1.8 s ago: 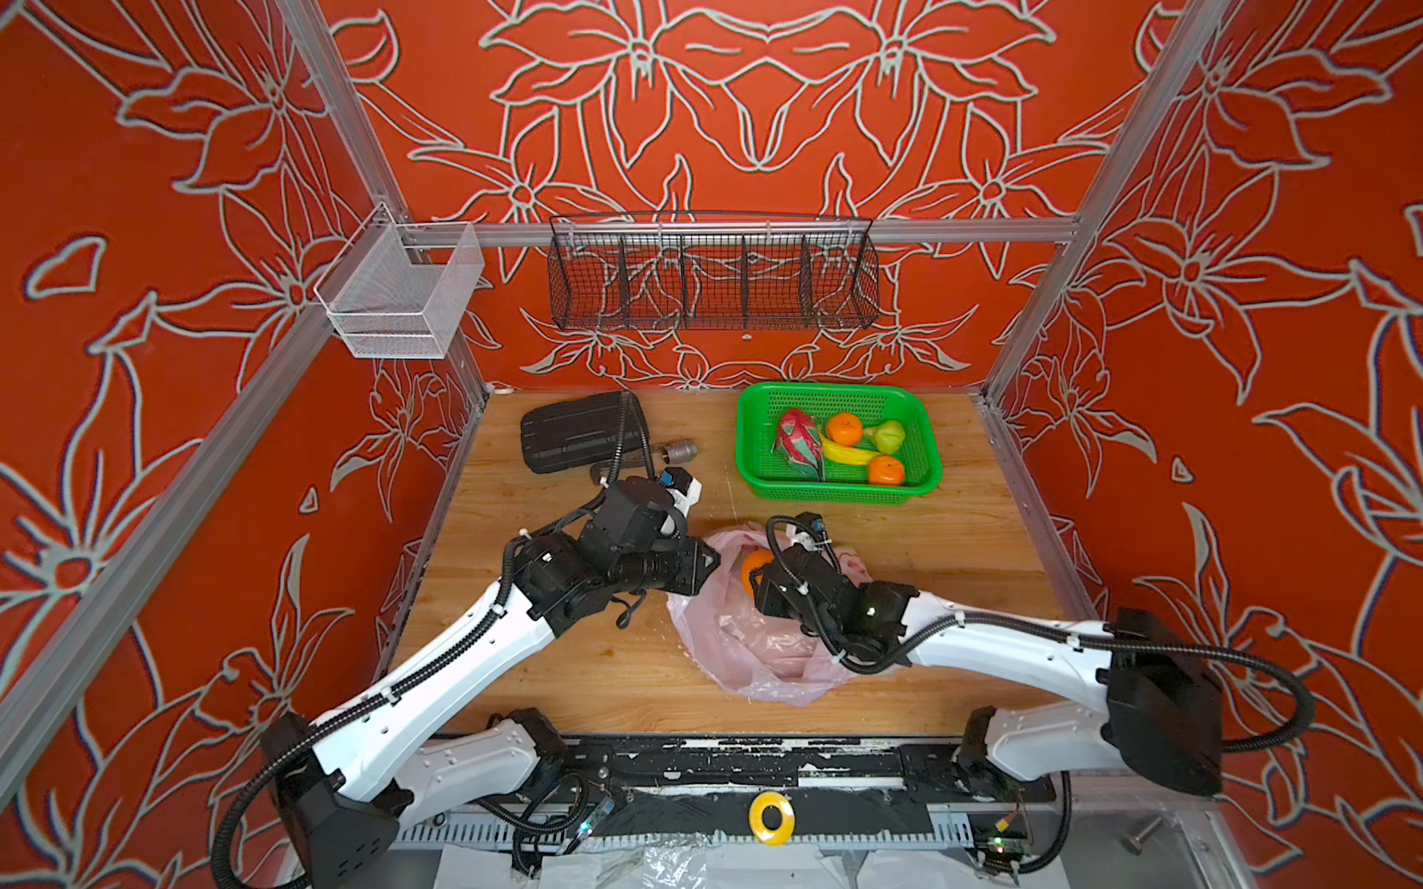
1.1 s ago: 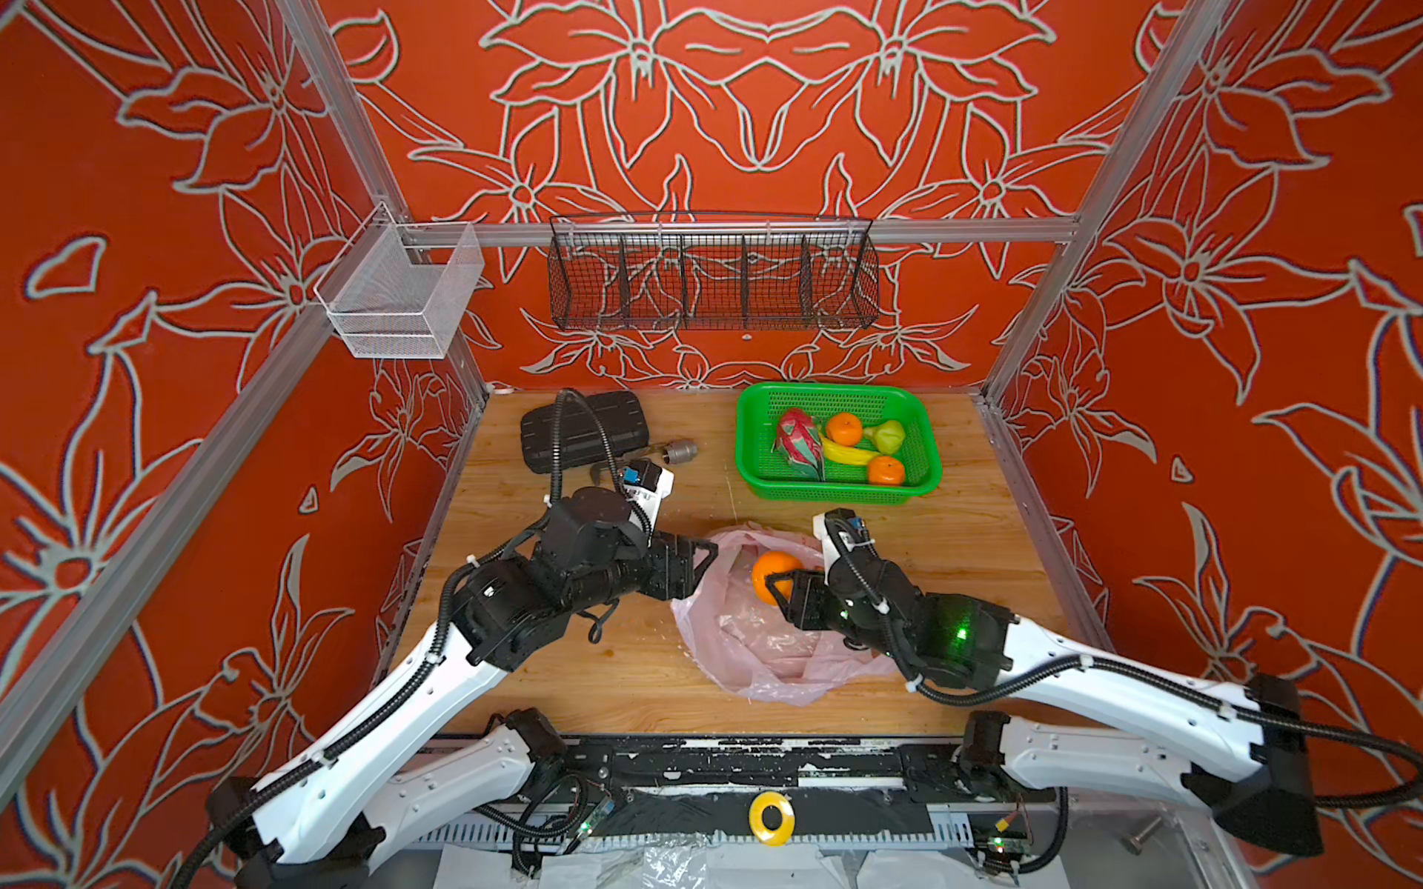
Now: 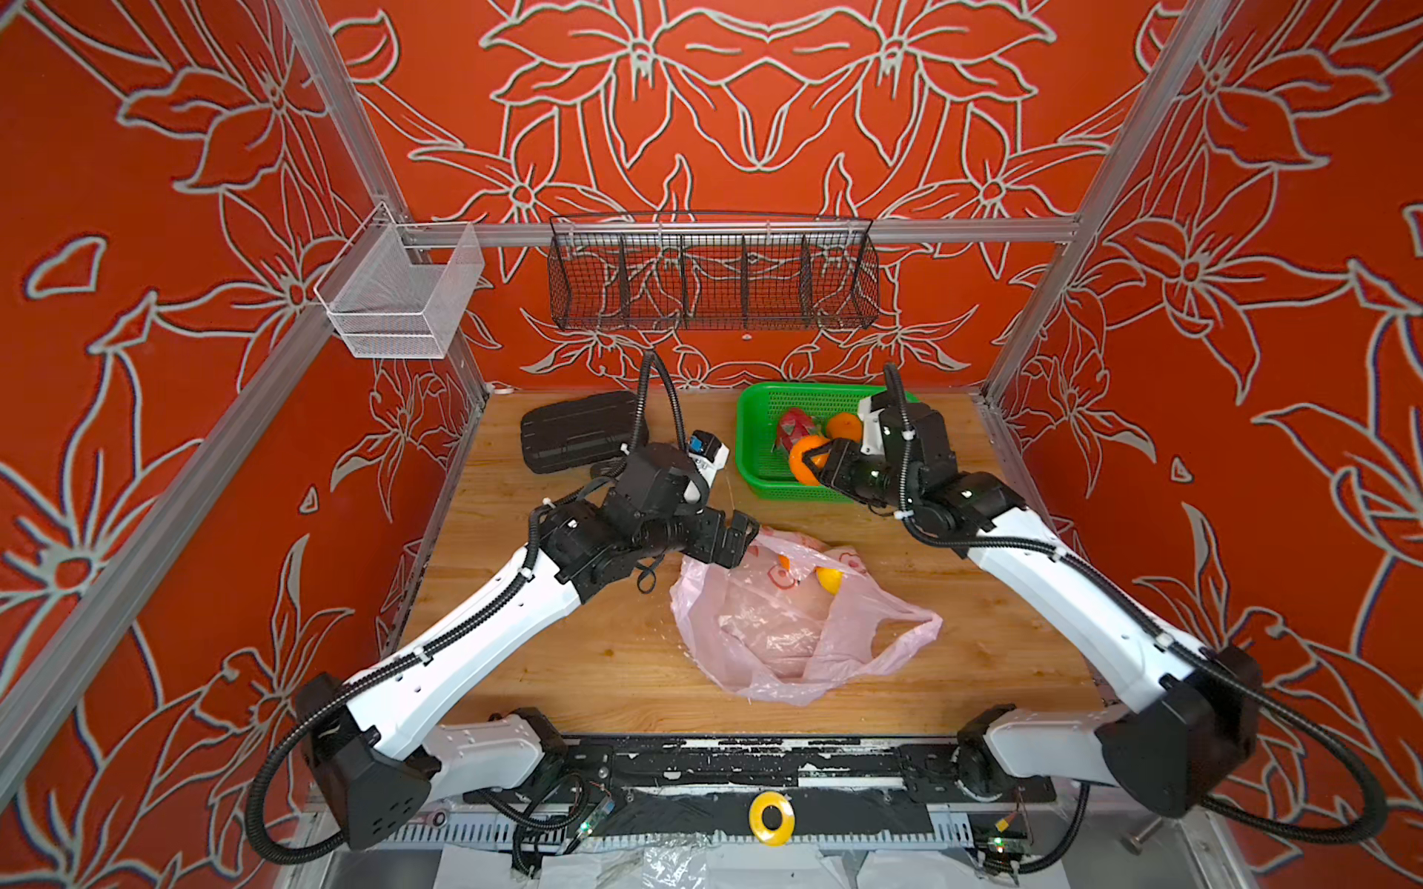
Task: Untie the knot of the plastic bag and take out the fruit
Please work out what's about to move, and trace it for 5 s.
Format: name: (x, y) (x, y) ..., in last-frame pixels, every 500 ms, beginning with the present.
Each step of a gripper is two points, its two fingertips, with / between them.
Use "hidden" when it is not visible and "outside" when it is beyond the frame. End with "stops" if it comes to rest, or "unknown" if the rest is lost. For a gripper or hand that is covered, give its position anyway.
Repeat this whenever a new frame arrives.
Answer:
small orange: (809, 460) (784, 449) (771, 457) (769, 467) stops
left gripper: (758, 527)/(754, 536) (747, 552)/(743, 563) (735, 557)/(730, 567) (726, 549)/(722, 557) (719, 548)/(715, 555) stops
right gripper: (803, 460)/(825, 447) (779, 455)/(793, 436) (764, 460)/(779, 444) (759, 467)/(779, 456) (759, 476)/(783, 463) (760, 492)/(790, 477) (748, 592)/(772, 573) (752, 627)/(766, 605) (734, 597)/(750, 576) (751, 575)/(770, 555) (754, 559)/(774, 540)

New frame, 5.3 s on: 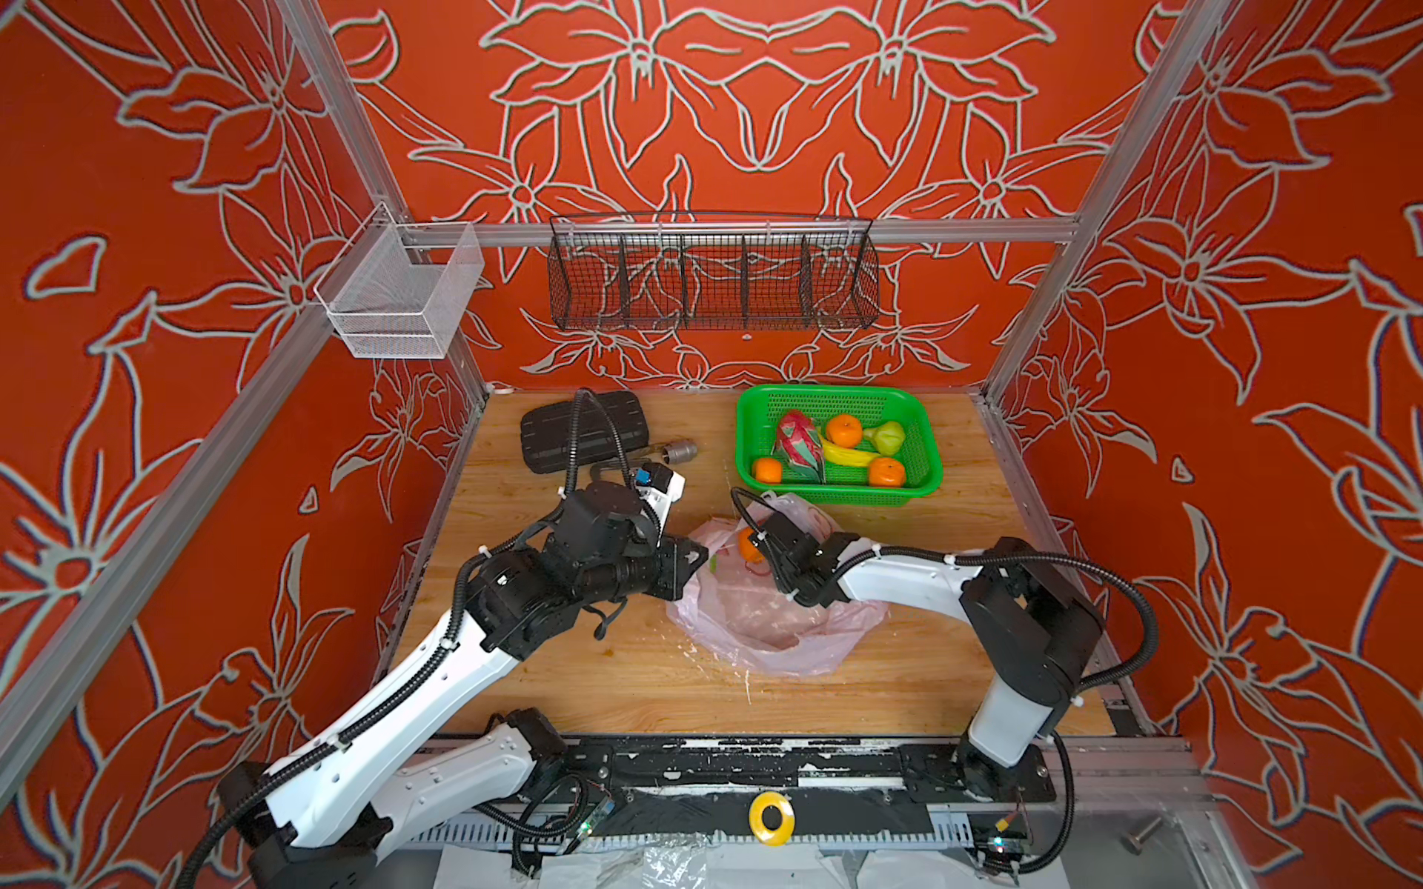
yellow lemon: hidden hidden (784, 528) (783, 525) (780, 522) hidden hidden (788, 556) (792, 572) (795, 553) (838, 469)
left gripper: (709, 549)/(707, 556) (718, 553)/(716, 559) (727, 557)/(724, 563) (732, 557)/(730, 563) (735, 556)/(733, 563) (730, 561)/(728, 567) (726, 565)/(724, 571) (730, 549)/(728, 556) (740, 514)/(738, 522) (751, 487)/(749, 494) (769, 516)/(765, 522)
right gripper: (758, 547)/(778, 529) (771, 557)/(792, 536) (781, 566)/(805, 544) (775, 559)/(800, 537) (768, 545)/(793, 524) (773, 530)/(798, 512) (776, 531)/(799, 515) (778, 550)/(800, 548) (784, 564)/(804, 580) (786, 547)/(809, 564) (829, 465)/(854, 479)

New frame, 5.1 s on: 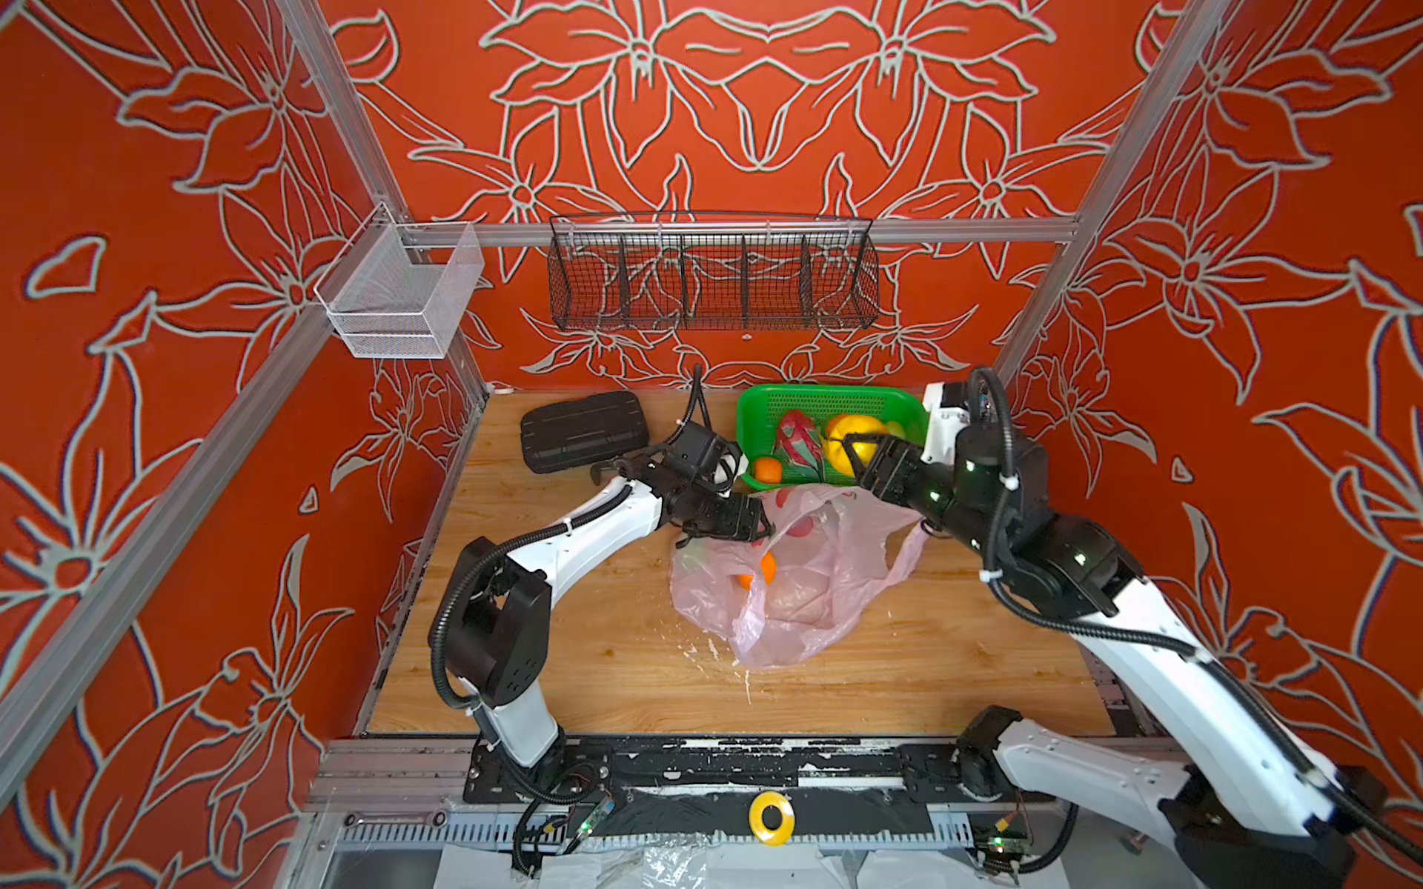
yellow lemon: (852, 444) (827, 444) (787, 427) (774, 439) stops
large orange: (756, 569) hidden (763, 596) (756, 605) (754, 609) (754, 609) (754, 609) hidden hidden (754, 580) (754, 582)
left gripper: (774, 527)/(769, 533) (767, 591)/(763, 602) (745, 560)/(738, 571) (724, 558)/(719, 568) (714, 560)/(710, 568) (718, 566)/(714, 574) (740, 572)/(734, 581) (775, 601)/(765, 616) (788, 643)/(777, 657) (751, 626)/(742, 641) (732, 622)/(725, 636)
right gripper: (843, 440)/(867, 453) (816, 436)/(836, 453) (778, 416)/(792, 438) (764, 430)/(784, 446) (757, 436)/(783, 449) (762, 420)/(784, 435) (800, 419)/(820, 438) (816, 506)/(844, 524) (822, 551)/(851, 565) (805, 575)/(838, 592) (754, 605)/(785, 627)

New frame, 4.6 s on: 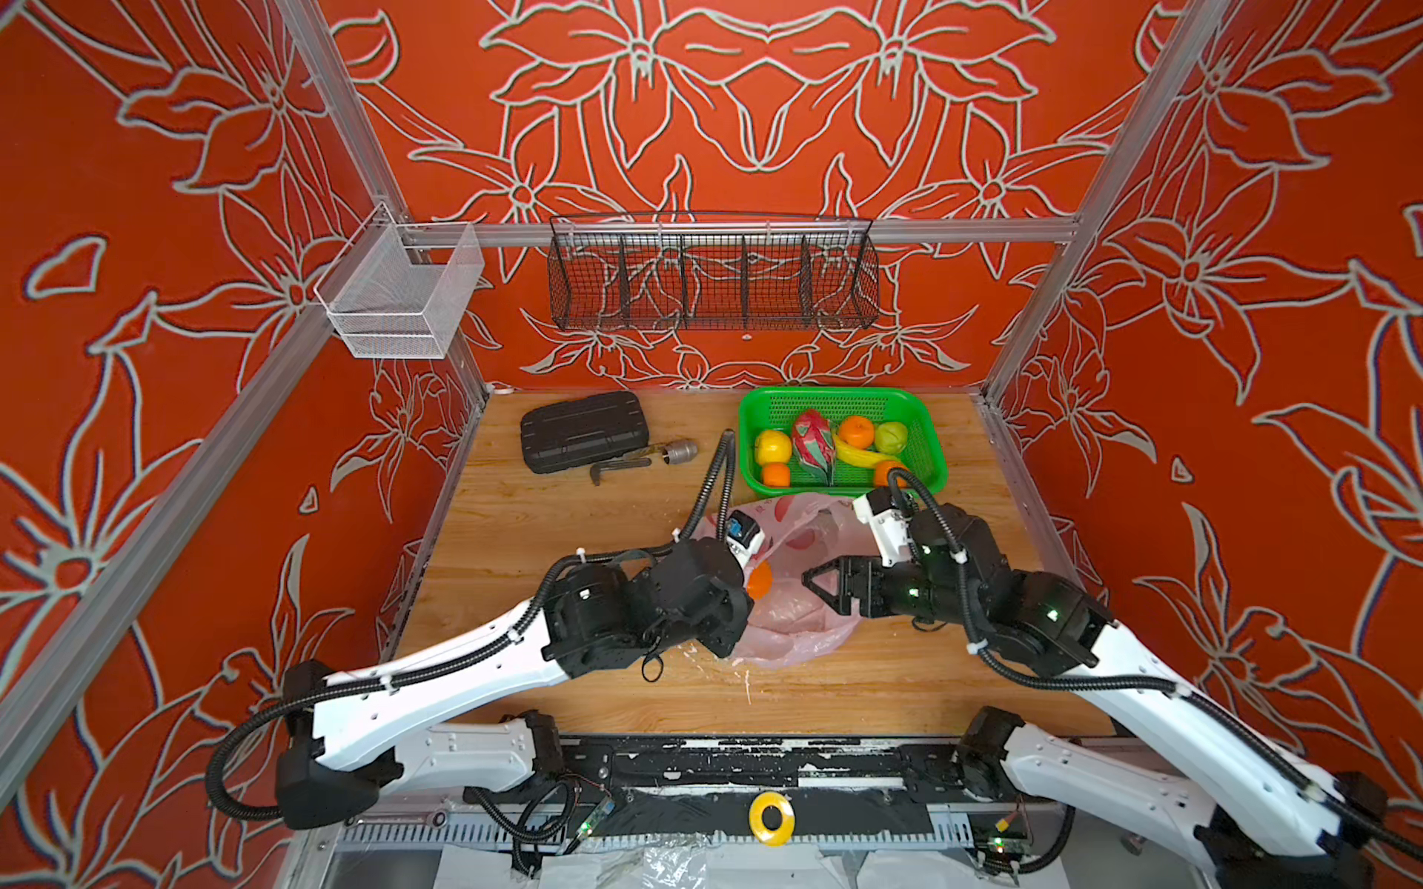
large orange: (754, 580) (754, 583) (753, 583) (749, 580) hidden hidden (769, 585) (792, 589) (819, 511) (859, 446) (886, 439)
left gripper: (745, 622)/(736, 638) (732, 623)/(725, 636) (727, 629)/(720, 641) (712, 628)/(705, 642) (713, 627)/(707, 640) (719, 627)/(712, 640) (720, 625)/(714, 638) (743, 593)/(736, 607) (752, 575)/(745, 586) (772, 571)/(765, 581) (776, 571)/(769, 581)
right gripper: (803, 578)/(836, 596) (754, 610)/(784, 633) (751, 633)/(773, 660) (730, 596)/(750, 627) (720, 585)/(740, 614) (727, 584)/(747, 613) (749, 593)/(774, 587) (774, 598)/(803, 587) (800, 520)/(832, 516) (839, 446)/(867, 460) (869, 430)/(889, 452)

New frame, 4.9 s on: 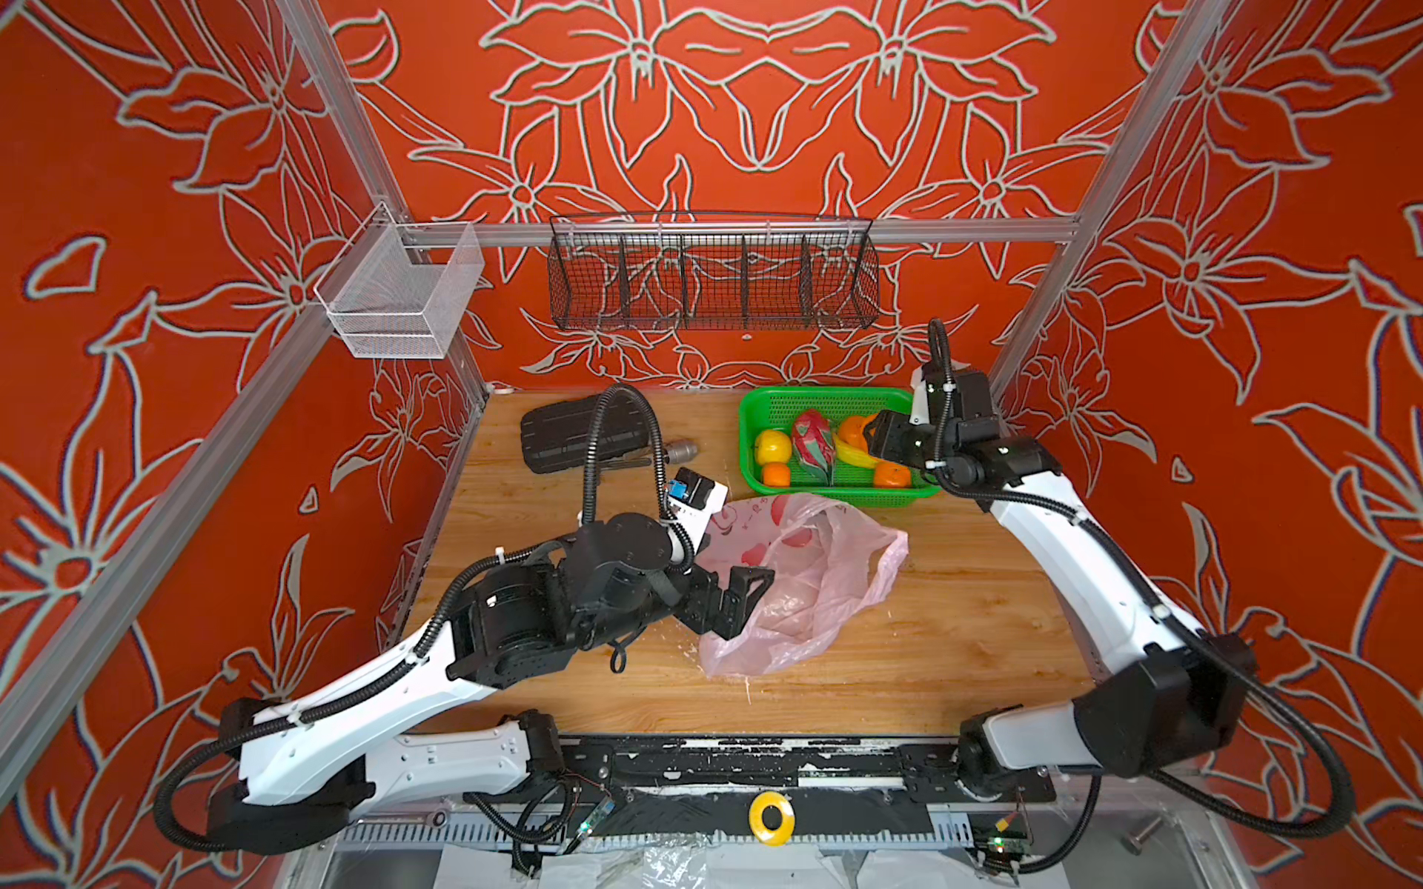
left gripper: (776, 571)/(769, 580) (774, 573)/(768, 583) (777, 572)/(770, 583) (780, 571)/(774, 582) (778, 568)/(772, 579) (747, 548)/(740, 559) (780, 595)/(771, 608) (771, 633)/(761, 645) (742, 603)/(735, 618) (732, 579)/(728, 594) (733, 566)/(729, 582)
right gripper: (867, 429)/(887, 451) (881, 437)/(900, 458) (884, 440)/(907, 460) (883, 437)/(912, 459) (886, 425)/(911, 443) (870, 427)/(895, 459) (836, 526)/(867, 553) (835, 544)/(870, 576) (813, 566)/(854, 603) (753, 611)/(786, 645) (731, 595)/(745, 628)

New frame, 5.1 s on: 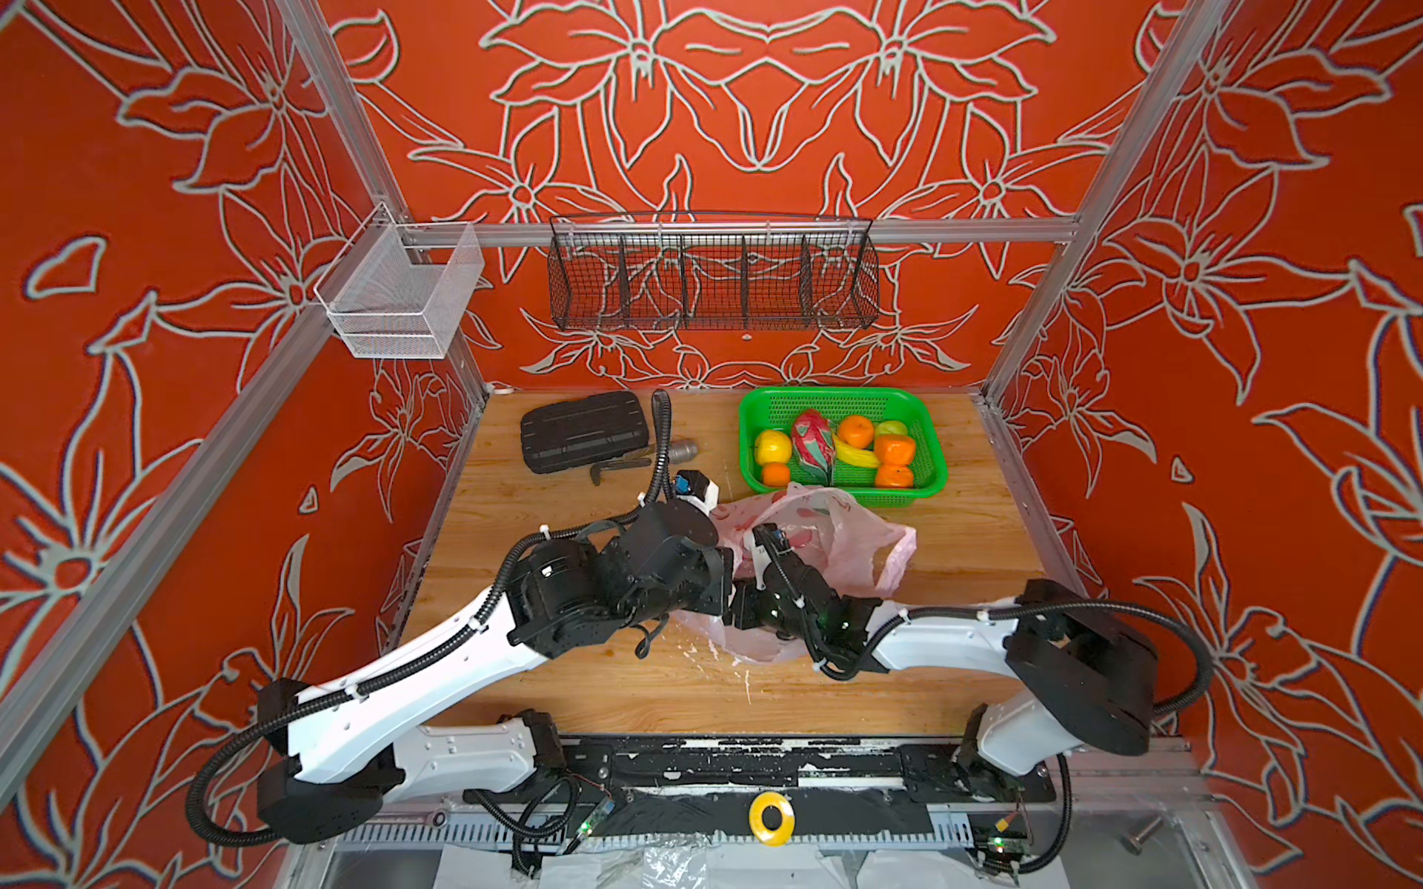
pink plastic bag: (794, 571) (789, 573) (777, 570) (768, 567) (765, 565) (763, 566) (758, 563) (769, 571) (789, 580) (798, 573) (798, 573)
left gripper: (734, 565)/(729, 580) (751, 562)/(745, 578) (699, 505)/(694, 525) (669, 496)/(660, 516) (662, 515)/(639, 535) (666, 529)/(631, 547) (663, 536)/(625, 552) (664, 536)/(620, 549) (689, 537)/(643, 554) (701, 540)/(667, 558) (694, 551)/(676, 558)
right gripper: (729, 591)/(740, 625) (732, 576)/(745, 605) (709, 557)/(729, 585) (697, 548)/(724, 574) (693, 548)/(724, 572) (695, 546)/(720, 571) (702, 531)/(714, 564) (730, 539)/(735, 574) (759, 545)/(765, 580) (771, 531)/(753, 572) (767, 531)/(751, 573)

